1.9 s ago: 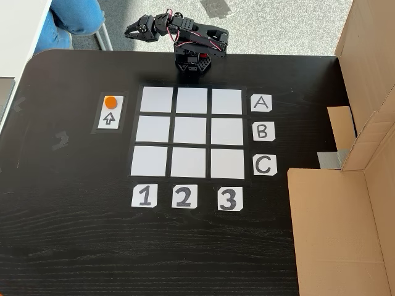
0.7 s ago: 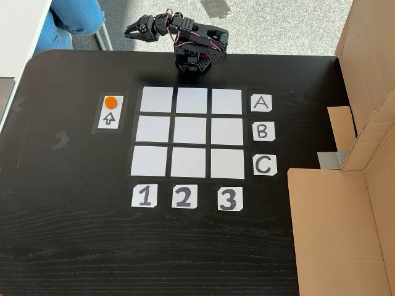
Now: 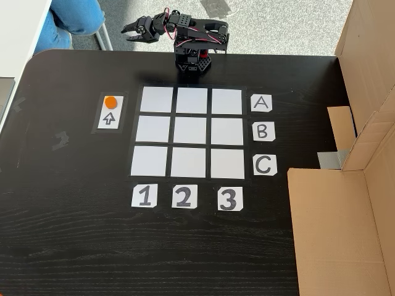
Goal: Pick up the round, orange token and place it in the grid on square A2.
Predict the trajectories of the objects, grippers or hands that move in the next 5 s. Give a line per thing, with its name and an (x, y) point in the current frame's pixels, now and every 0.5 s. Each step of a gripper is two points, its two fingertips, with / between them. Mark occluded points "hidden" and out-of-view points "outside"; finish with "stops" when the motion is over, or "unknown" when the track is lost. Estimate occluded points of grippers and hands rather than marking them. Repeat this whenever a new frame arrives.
round orange token: (110, 102) (110, 102) (110, 102) (110, 102) (110, 102) (110, 102) (110, 102) (110, 102) (112, 102) (106, 93) (102, 79)
gripper: (125, 38)/(122, 34) (119, 44)/(108, 38) (109, 44)/(91, 38) (106, 56)/(82, 51) (115, 77)/(87, 77) (119, 88)/(93, 90) (117, 95)/(91, 98) (120, 101)/(95, 105) (119, 104)/(112, 105) (114, 98)/(107, 99) (104, 80)/(97, 82)

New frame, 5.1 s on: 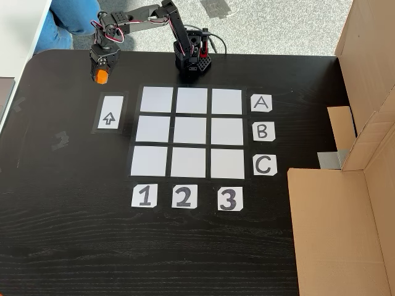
round orange token: (101, 76) (124, 77) (147, 77) (171, 81) (184, 88) (188, 95) stops
gripper: (106, 78)/(99, 80) (114, 74)/(111, 78) (142, 76)/(144, 80) (171, 84)/(176, 88) (181, 89)/(187, 92) (186, 97)/(191, 100) (186, 98)/(191, 101) (185, 98)/(199, 106) (174, 104)/(187, 114) (122, 83)/(120, 82) (85, 11)/outside

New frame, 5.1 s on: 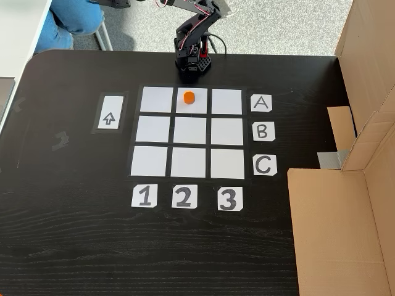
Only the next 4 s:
gripper: (84, 1)/outside (105, 12)/(105, 12) (119, 33)/(119, 32) (124, 32)/(123, 32) (124, 32)/(124, 31) (125, 33)/(122, 29) (125, 33)/(122, 29) (125, 33)/(125, 32) (125, 33)/(125, 32)

